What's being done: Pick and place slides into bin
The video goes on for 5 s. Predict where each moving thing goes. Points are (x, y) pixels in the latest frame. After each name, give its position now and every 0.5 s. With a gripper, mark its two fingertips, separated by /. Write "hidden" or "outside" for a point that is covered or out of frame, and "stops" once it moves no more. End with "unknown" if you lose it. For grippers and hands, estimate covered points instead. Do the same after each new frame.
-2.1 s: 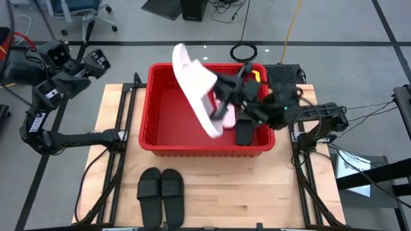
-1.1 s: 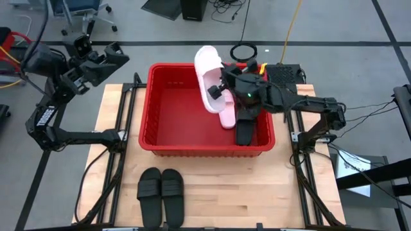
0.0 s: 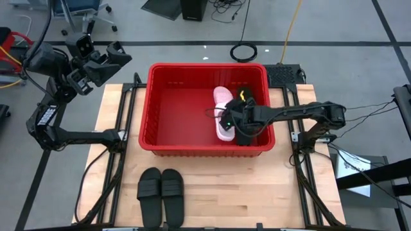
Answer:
robot's left gripper: (128, 58)/(117, 68) (128, 59)/(117, 67) (128, 59)/(117, 67) (128, 60)/(117, 68) (128, 62)/(116, 71) (125, 80)/(111, 89) (103, 96)/(86, 107) (100, 81)/(83, 90) (153, 135)/(137, 145) (171, 179)/(165, 191) (159, 204)/(158, 216)
robot's right gripper: (230, 108)/(230, 108) (232, 112)/(232, 112) (230, 111)/(231, 110) (225, 122)/(230, 116) (224, 127)/(230, 118) (216, 107)/(222, 102) (219, 86)/(219, 81) (220, 86)/(220, 80) (218, 95)/(217, 87) (218, 100)/(215, 93) (215, 106)/(213, 99)

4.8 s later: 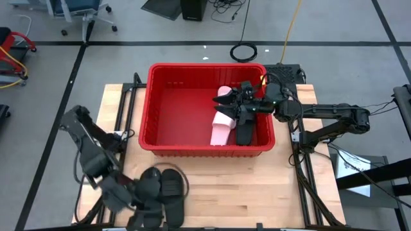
black slide sandal: (150, 197) (150, 197) (150, 197) (150, 195) (150, 193) (150, 192) (150, 191) (149, 191) (154, 173) (161, 151) (167, 129)
robot's left gripper: (167, 204)/(164, 217) (152, 196)/(152, 208) (146, 195)/(146, 206) (146, 185)/(146, 195) (148, 186)/(149, 195) (152, 174)/(153, 182) (152, 168)/(153, 174) (148, 174)/(148, 174) (152, 178)/(152, 178) (165, 166)/(165, 166) (172, 119)/(172, 119)
robot's right gripper: (216, 105)/(214, 98) (215, 106)/(213, 99) (215, 106)/(213, 100) (215, 107)/(213, 100) (215, 107)/(213, 101) (214, 111)/(212, 105) (214, 114)/(212, 107) (214, 113)/(212, 106) (213, 111)/(213, 104) (216, 100)/(215, 93) (224, 82)/(223, 76)

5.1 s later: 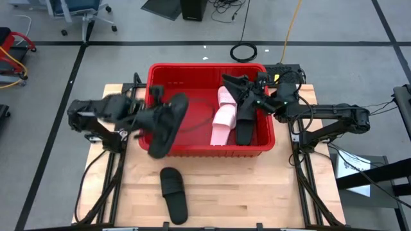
black slide sandal: (168, 125) (177, 118) (186, 110) (195, 104) (202, 102) (204, 104) (204, 105) (204, 108) stops
robot's left gripper: (173, 110)/(173, 110) (192, 91)/(192, 92) (189, 91)/(189, 91) (197, 92)/(197, 93) (204, 90)/(204, 90) (207, 94)/(207, 94) (207, 92)/(207, 94) (207, 92)/(208, 101) (207, 92)/(208, 102) (207, 92)/(209, 102) (200, 90)/(202, 101)
robot's right gripper: (226, 79)/(224, 74) (230, 75)/(228, 69) (233, 70)/(232, 65) (232, 69)/(233, 63) (232, 71)/(234, 65) (233, 72)/(235, 66) (232, 73)/(234, 68) stops

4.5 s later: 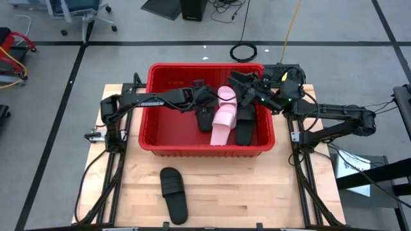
black slide sandal: (174, 195) (174, 195) (174, 195) (174, 195) (174, 195) (174, 195) (174, 195) (175, 193) (176, 188) (175, 185) (173, 184)
robot's left gripper: (207, 92)/(209, 102) (200, 90)/(202, 101) (181, 100)/(184, 113) (169, 133)/(169, 146) (168, 169)/(167, 182) (161, 188)/(160, 201) (165, 193)/(165, 206) (168, 190)/(169, 202) (173, 180)/(175, 190) (172, 174)/(173, 184) (169, 167)/(170, 176)
robot's right gripper: (230, 76)/(232, 70) (230, 75)/(233, 69) (232, 70)/(235, 64) (233, 66)/(237, 61) (230, 70)/(234, 65) (228, 73)/(232, 68) stops

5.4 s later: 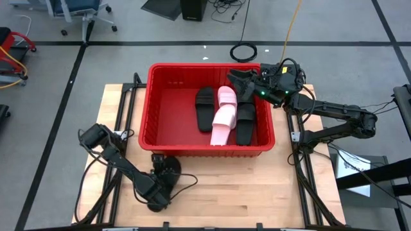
black slide sandal: (165, 183) (155, 189) (149, 183) (150, 148) (162, 115) (189, 114) (192, 120) (196, 126) (199, 126) stops
robot's left gripper: (165, 160)/(166, 167) (163, 169)/(163, 169) (157, 173)/(157, 173) (159, 134)/(159, 134) (162, 93)/(163, 94) (187, 95)/(187, 96) (195, 101)/(195, 101) (194, 110)/(194, 110) (198, 112)/(198, 113) stops

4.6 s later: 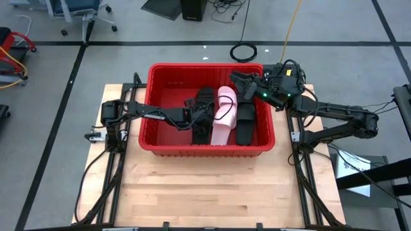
pink slide sandal: (222, 124) (222, 124) (223, 127) (223, 134) (223, 135) stops
black slide sandal: (205, 109) (205, 109) (205, 111) (206, 115) stops
red plastic bin: (207, 109) (207, 109) (207, 111) (207, 116) stops
pink slide sandal: (227, 107) (227, 107) (228, 109) (229, 115) stops
black slide sandal: (245, 122) (245, 122) (246, 124) (246, 132) (246, 133) stops
robot's left gripper: (201, 111)/(201, 111) (201, 111)/(201, 113) (200, 111)/(202, 119) (201, 113)/(203, 123) (205, 115)/(206, 126) (199, 109)/(201, 118) (199, 110)/(201, 117) (200, 118)/(201, 124) (202, 109)/(203, 117) (201, 112)/(202, 126) (198, 110)/(200, 121)

